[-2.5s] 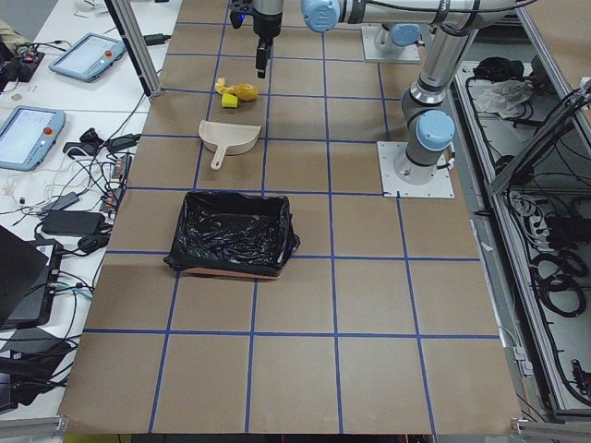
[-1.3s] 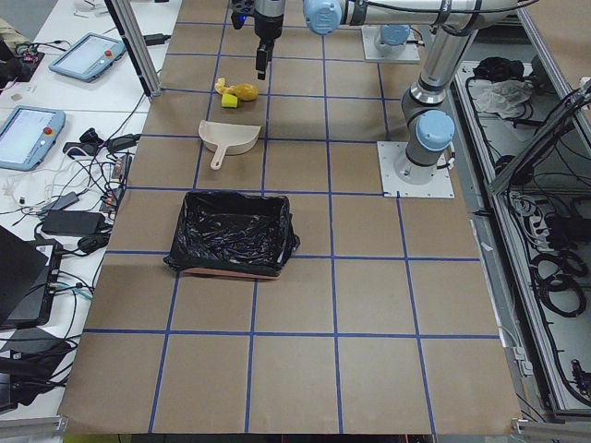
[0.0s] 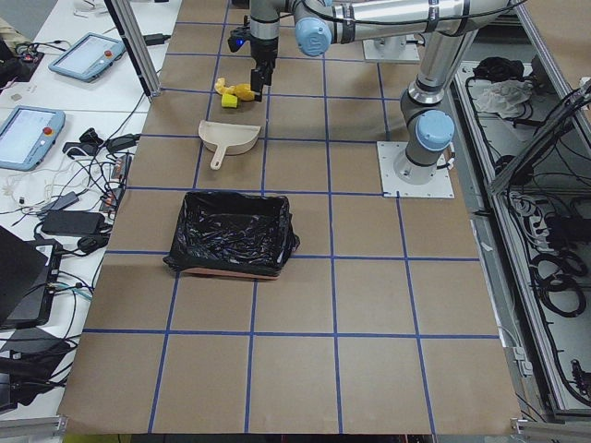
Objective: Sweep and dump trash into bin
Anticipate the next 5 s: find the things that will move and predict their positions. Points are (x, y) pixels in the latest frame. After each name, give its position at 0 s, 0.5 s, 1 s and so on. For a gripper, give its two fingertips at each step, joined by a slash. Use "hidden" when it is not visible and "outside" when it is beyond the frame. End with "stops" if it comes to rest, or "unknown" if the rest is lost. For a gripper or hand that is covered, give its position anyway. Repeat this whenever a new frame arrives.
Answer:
hand brush with black bristles: hidden hidden hidden hidden hidden hidden (247, 1) (246, 2) (245, 5) (244, 20) (243, 36)
robot's left gripper: (259, 102)/(267, 87) (243, 112)/(257, 101) (229, 117)/(249, 107) (225, 122)/(250, 116) (220, 123)/(246, 121) (213, 131)/(239, 132) (212, 136)/(238, 136) (212, 142)/(237, 143) (205, 147)/(230, 147) (205, 152)/(229, 152) (207, 156)/(230, 156)
robot's right gripper: outside outside outside outside outside outside outside outside (273, 4)/(274, 1) (270, 18)/(271, 16) (271, 34)/(271, 31)

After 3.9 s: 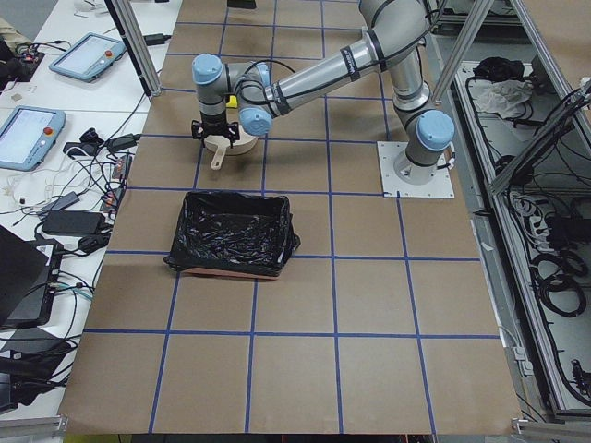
hand brush with black bristles: (245, 2) (244, 17) (243, 33) (242, 46) (239, 55) (238, 62) (238, 66) (238, 72) (238, 76) hidden hidden
yellow sponge piece: (230, 101) hidden hidden hidden hidden hidden hidden hidden hidden hidden (228, 118)
robot's left gripper: (206, 146)/(231, 147) (204, 151)/(229, 151) (206, 155)/(230, 154) (209, 163)/(231, 162) (211, 164)/(228, 164) (216, 164)/(225, 164) stops
robot's right gripper: (274, 2)/outside (270, 15)/(271, 13) (271, 31)/(271, 28) (273, 43)/(273, 40) (272, 56)/(272, 53) (265, 62)/(265, 59) (265, 66)/(266, 63) (268, 72)/(269, 69) (269, 80)/(270, 77) (269, 90)/(270, 86) (266, 101)/(268, 98)

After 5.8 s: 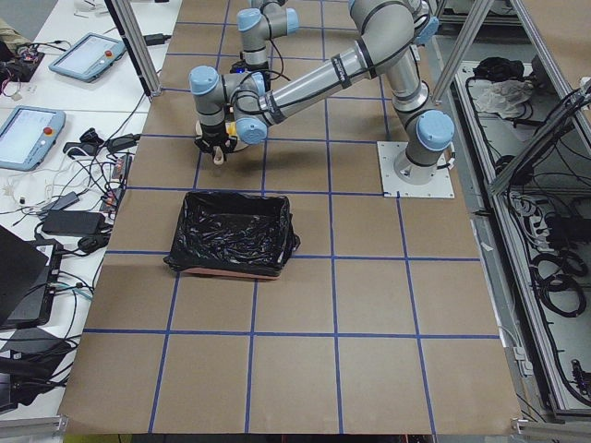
hand brush with black bristles: hidden hidden hidden (249, 82) (263, 85) (273, 87) hidden hidden hidden hidden hidden
robot's right gripper: (265, 117)/(268, 114) (261, 118)/(264, 115) (263, 102)/(265, 99) (274, 91)/(277, 88) (290, 85)/(294, 82) (301, 98)/(306, 94) (303, 111)/(307, 108) (298, 114)/(302, 111) (290, 117)/(294, 114) (282, 120)/(286, 118) (281, 122)/(285, 120)

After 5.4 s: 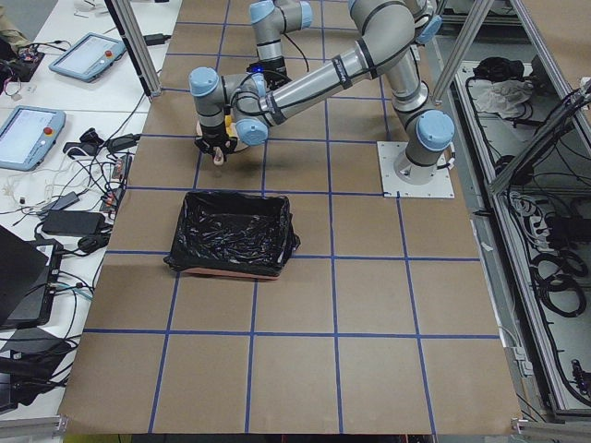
beige dustpan: (225, 134) (224, 133) (224, 133) (219, 129) (213, 124) (205, 121) (197, 119) (190, 118) (200, 143) (210, 168) (220, 192)
hand brush with black bristles: hidden hidden (255, 65) (245, 50) (232, 31) (233, 23) (237, 17) (241, 12) (243, 14) (245, 16) (247, 18)
yellow sponge piece: (225, 131) (224, 131) (224, 130) hidden hidden hidden hidden (196, 129) (207, 154) (217, 179) (228, 204)
orange-brown toy potato: (231, 121) (228, 120) (224, 120) hidden hidden hidden hidden (180, 99) (189, 124) (197, 149) (206, 175)
pale toy croissant: hidden hidden (208, 125) (204, 122) (200, 118) (193, 117) (185, 118) (178, 119) (187, 145) (196, 170) (205, 196)
robot's left gripper: (216, 160)/(225, 160) (216, 160)/(225, 160) (215, 159)/(224, 159) (214, 157)/(223, 157) (210, 154)/(220, 154) (206, 148)/(217, 147) (206, 148)/(217, 147) (209, 165)/(220, 163) (220, 194)/(231, 189) (235, 223)/(245, 217) (246, 247)/(258, 242)
robot's right gripper: (283, 120)/(287, 117) (287, 109)/(292, 106) (282, 82)/(287, 79) (268, 61)/(271, 57) (259, 39)/(262, 35) (258, 18)/(259, 14) (262, 12)/(262, 8) (269, 14)/(269, 11) (271, 17)/(271, 14) stops

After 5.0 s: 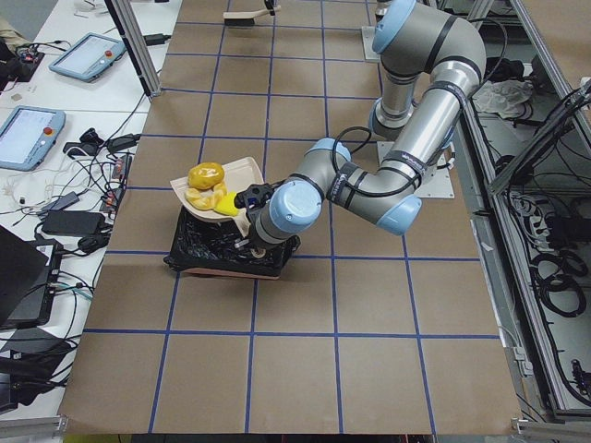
beige dustpan: (221, 193) (230, 208) (238, 224) (245, 235) (249, 243) (256, 249) (263, 252) (265, 254) (264, 256) (262, 257) (260, 252)
yellow sponge piece: (228, 205) (235, 220) (243, 234) (248, 244) (250, 249) (258, 252) (267, 252) (267, 249) (263, 246) (260, 243) (258, 237)
orange-brown toy potato: (206, 175) (218, 188) (231, 200) (239, 210) (243, 217) hidden hidden (261, 216) stops
pale toy croissant: (205, 197) (215, 209) (225, 221) (231, 231) (233, 238) hidden hidden hidden hidden (259, 236) (260, 237)
robot's left gripper: (247, 247)/(258, 242) (251, 269)/(263, 265) (252, 279)/(264, 277) (251, 288)/(265, 287) (250, 291)/(264, 290) (250, 293)/(264, 293) (248, 291)/(261, 291) (245, 287)/(259, 288) (233, 274)/(247, 276) (221, 267)/(234, 270) (211, 256)/(224, 259)
robot's right gripper: (273, 18)/(274, 15) (276, 21)/(276, 18) (275, 19)/(275, 16) (275, 19)/(275, 16) (275, 19)/(275, 16) (275, 20)/(275, 17) (275, 20)/(275, 17) (274, 21)/(275, 12) (270, 13)/(272, 1) outside outside

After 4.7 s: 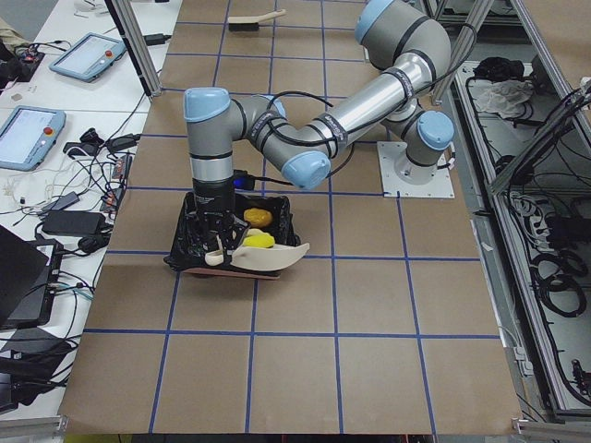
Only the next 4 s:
beige dustpan: (261, 258) (259, 248) (253, 242) (243, 239) (241, 227) (240, 193) (238, 144) (233, 126) (225, 129)
yellow sponge piece: (259, 242) (258, 233) (252, 237) (242, 251) (239, 256) stops
robot's left gripper: (214, 262)/(227, 265) (210, 249)/(223, 252) (199, 234)/(211, 237) (190, 231)/(203, 233) (194, 224)/(207, 227) (199, 193)/(210, 198) (205, 156)/(216, 161) (215, 147)/(225, 150) (215, 154)/(225, 155)

